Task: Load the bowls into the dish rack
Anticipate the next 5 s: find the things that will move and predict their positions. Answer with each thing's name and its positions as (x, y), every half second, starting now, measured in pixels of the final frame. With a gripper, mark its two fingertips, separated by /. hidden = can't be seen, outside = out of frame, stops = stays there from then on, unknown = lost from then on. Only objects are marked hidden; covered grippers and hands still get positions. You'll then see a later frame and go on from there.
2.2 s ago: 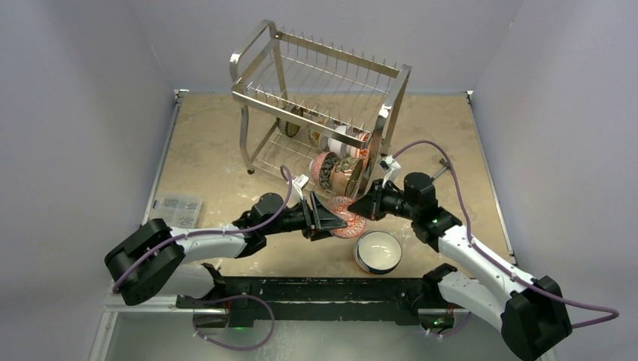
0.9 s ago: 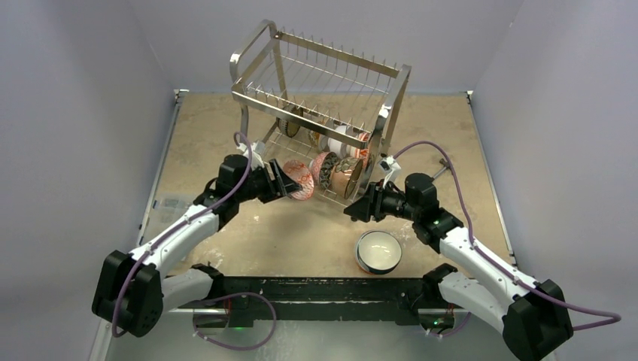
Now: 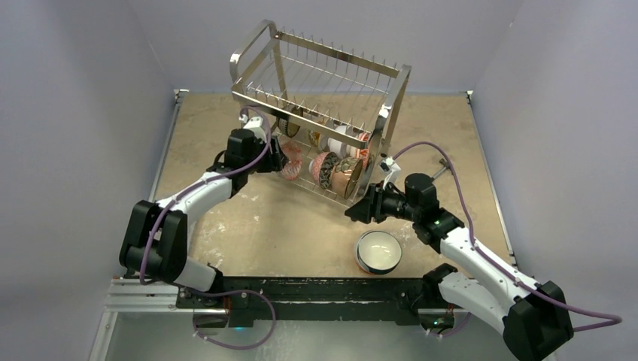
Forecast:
red and blue patterned bowl: (289, 161) (291, 151) (292, 152) (298, 161) (308, 180) (320, 196) (335, 209) (343, 215) (337, 210) (322, 199) (292, 173)
robot's left gripper: (274, 160)/(287, 160) (276, 151)/(279, 152) (270, 154)/(288, 152) (284, 163)/(287, 162) (275, 166)/(277, 165) (314, 201)/(315, 201) (316, 192)/(341, 195) (329, 219)/(346, 219) (336, 216)/(346, 216) (315, 202)/(326, 199) (275, 175)/(285, 170)

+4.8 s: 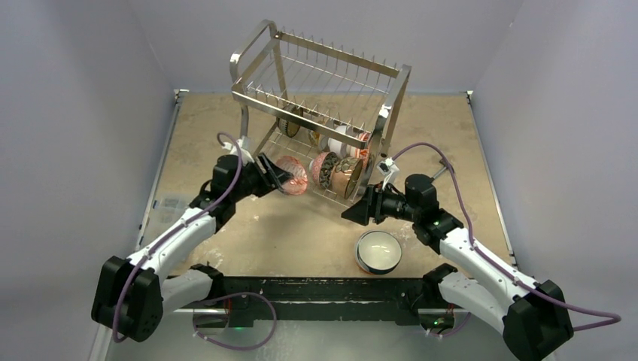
red and blue patterned bowl: (290, 176) (294, 167) (298, 163) (299, 173) (318, 197) (336, 219) (337, 219) (336, 217) (314, 199) (287, 181) (287, 165)
robot's left gripper: (282, 181)/(292, 176) (271, 168)/(282, 165) (279, 155)/(281, 155) (274, 159)/(275, 159) (315, 205)/(317, 205) (309, 197)/(332, 198) (323, 226)/(337, 220) (329, 226)/(338, 223) (321, 215)/(330, 210) (280, 191)/(289, 184) (269, 167)/(281, 162)

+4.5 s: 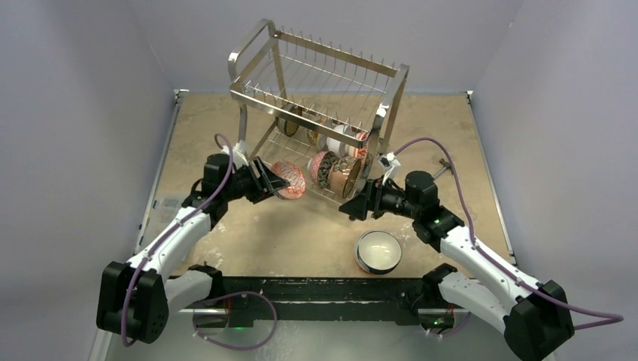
red and blue patterned bowl: (287, 180) (287, 165) (288, 151) (289, 152) (291, 152) (287, 153) hidden hidden (288, 154) stops
robot's left gripper: (279, 190)/(289, 184) (269, 167)/(281, 162) (274, 155)/(288, 154) (277, 148)/(283, 148) (273, 152)/(283, 151) (268, 153)/(269, 153) (260, 147)/(261, 147) (269, 150)/(269, 150) (277, 146)/(278, 147) (286, 148)/(289, 149) (279, 146)/(304, 153)

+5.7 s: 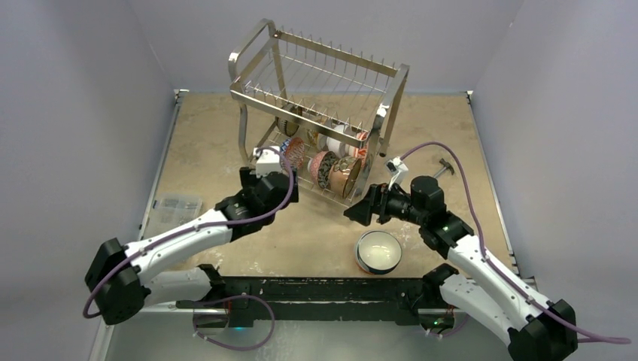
teal bowl with white interior: (378, 252) (378, 252) (378, 252) (376, 252) (377, 249) (375, 243) (369, 227) (363, 214) (358, 206) (352, 206) (349, 205)
robot's left gripper: (260, 182)/(291, 183) (309, 232)/(336, 239) (315, 226)/(343, 232) (310, 219)/(339, 224) (308, 216)/(337, 221) (315, 211)/(342, 215) (324, 205)/(346, 209) (324, 197)/(346, 204) (332, 205)/(359, 213) (332, 208)/(351, 211) (339, 206)/(352, 208)
robot's right gripper: (345, 211)/(360, 206) (361, 211)/(382, 210) (379, 236)/(401, 242) (382, 259)/(393, 262) (387, 259)/(390, 260) (384, 251)/(388, 251) (372, 226)/(375, 226) (365, 210)/(368, 210) (361, 206)/(364, 206) (352, 204)/(355, 204) (350, 204)/(352, 203)

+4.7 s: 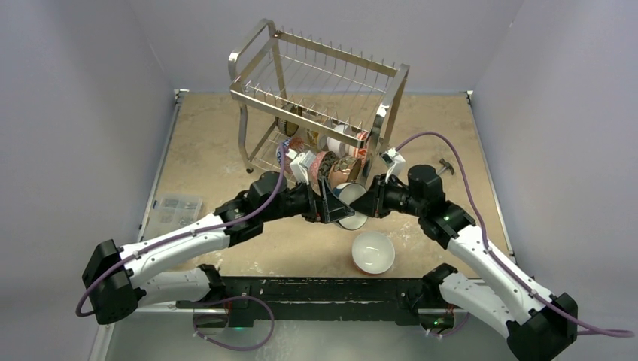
teal bowl with white interior: (349, 205) (346, 204) (331, 200) (335, 200) (338, 200) (340, 202) (342, 204) (320, 191) (295, 176) (269, 160) (255, 152)
robot's left gripper: (338, 208)/(353, 211) (338, 205)/(350, 206) (319, 198)/(331, 195) (326, 197)/(334, 194) (325, 200)/(337, 197) (330, 203)/(343, 201) (331, 205)/(343, 203) (328, 205)/(338, 201) (300, 188)/(308, 181) (254, 167)/(262, 157) (237, 152)/(251, 146)

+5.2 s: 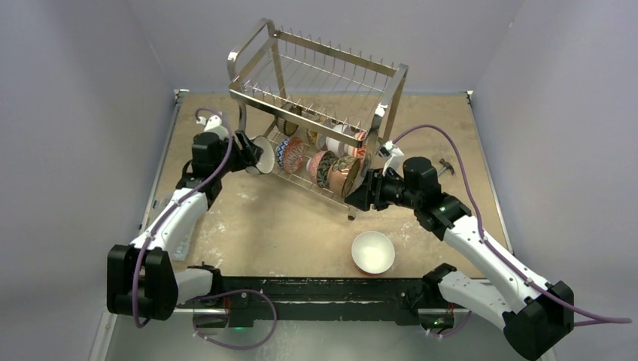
teal bowl with white interior: (259, 156) (267, 157) (269, 160) (270, 158) (269, 158) (262, 161) (294, 183) (334, 206) (339, 208) (342, 213) (344, 213)
robot's left gripper: (244, 154)/(260, 149) (242, 148)/(251, 146) (251, 141)/(251, 141) (239, 156)/(264, 149) (257, 178)/(268, 168) (253, 173)/(254, 172) (276, 179)/(277, 179) (320, 198)/(322, 199) (322, 190)/(345, 194) (329, 207)/(348, 208) (339, 214)/(352, 213)
robot's right gripper: (345, 199)/(357, 196) (346, 200)/(357, 197) (347, 200)/(358, 197) (347, 200)/(358, 197) (347, 199)/(358, 196) (346, 200)/(358, 196) (339, 203)/(356, 198) (337, 209)/(350, 205) (349, 210)/(349, 210) stops

